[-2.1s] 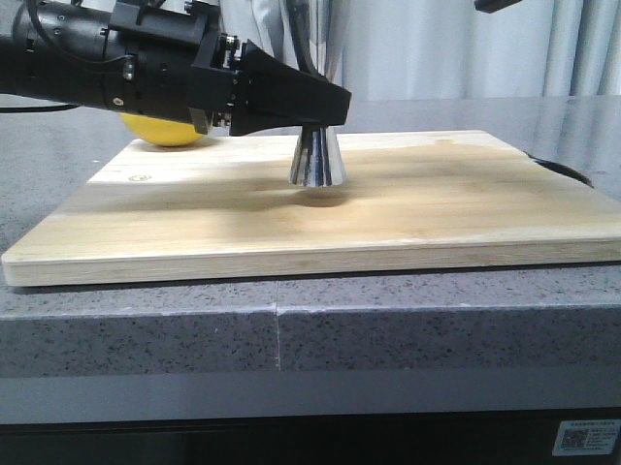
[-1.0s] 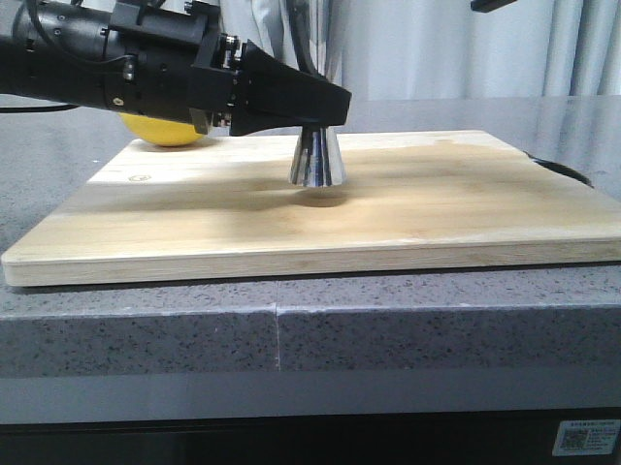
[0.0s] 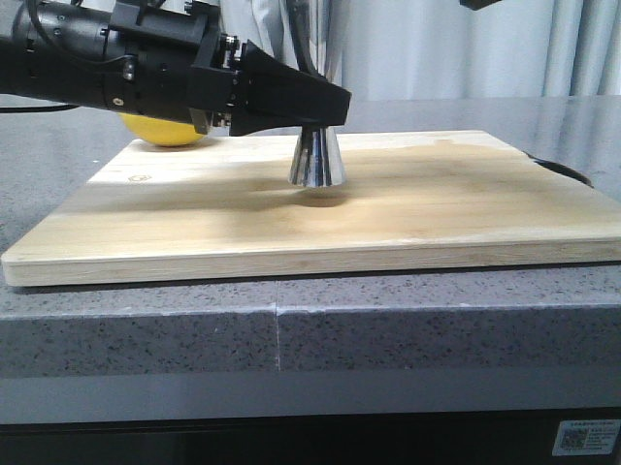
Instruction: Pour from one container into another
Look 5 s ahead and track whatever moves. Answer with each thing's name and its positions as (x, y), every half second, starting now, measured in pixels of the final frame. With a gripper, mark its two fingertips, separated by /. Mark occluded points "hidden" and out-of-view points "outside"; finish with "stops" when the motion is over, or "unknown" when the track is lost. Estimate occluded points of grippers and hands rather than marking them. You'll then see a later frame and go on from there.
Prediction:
small clear glass beaker: hidden hidden hidden hidden (487, 6) (475, 52) (472, 77) (471, 94) (471, 109) stops
robot's right gripper: outside outside outside outside outside (465, 61)/(490, 51) (459, 100)/(483, 90) (459, 101)/(484, 90) (459, 116)/(484, 106) (459, 118)/(484, 110) (458, 119)/(483, 112)

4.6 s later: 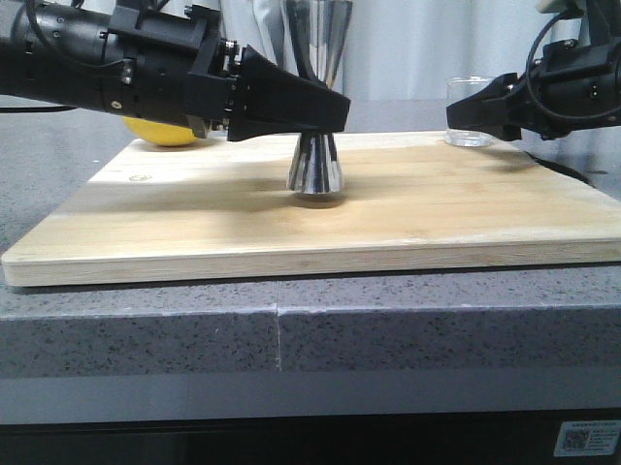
steel double-cone jigger: (316, 95) (316, 95) (316, 95) (316, 95) (316, 95) (316, 95) (316, 95) (316, 92) (293, 85) (254, 80) (231, 84)
robot's left gripper: (348, 113)/(351, 115) (348, 113)/(351, 115) (348, 113)/(351, 115) (348, 113)/(351, 115) (348, 113)/(351, 115) (348, 113)/(351, 115) (348, 113)/(351, 115) (348, 111)/(351, 113) (327, 106)/(330, 107) (281, 100)/(284, 101) (253, 101)/(256, 102)
robot's right gripper: (459, 119)/(484, 110) (458, 119)/(483, 111) (455, 128)/(487, 118) (455, 126)/(488, 116) (461, 110)/(495, 100) (465, 111)/(499, 101) (480, 99)/(516, 88) (507, 9)/outside outside stops

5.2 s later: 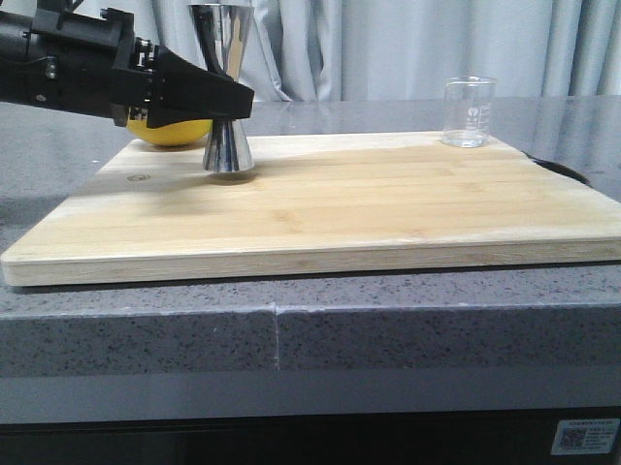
steel double-cone jigger: (225, 87) (225, 90) (215, 92) (213, 98) (213, 102) stops
robot's left gripper: (252, 103)/(254, 104) (252, 105)/(254, 106) (242, 105)/(245, 107) (241, 114)/(243, 116) (241, 119)/(243, 121) (240, 122)/(241, 126) stops

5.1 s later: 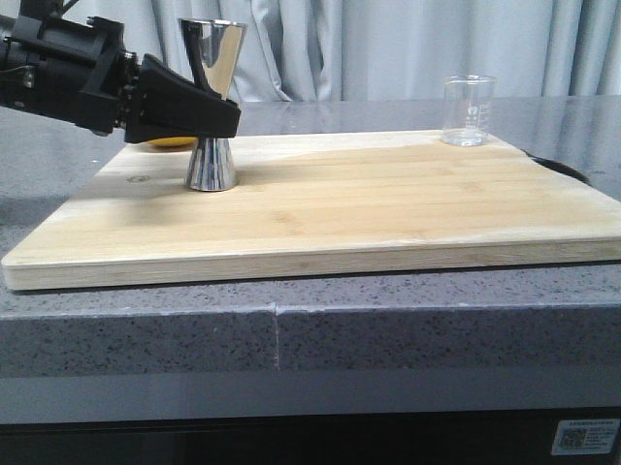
robot's left gripper: (240, 124)/(240, 127) (238, 127)/(238, 132) (236, 131)/(236, 143) (236, 124)/(239, 137) (220, 120)/(223, 130) (191, 81)/(193, 86) (160, 32)/(157, 33) outside outside outside outside

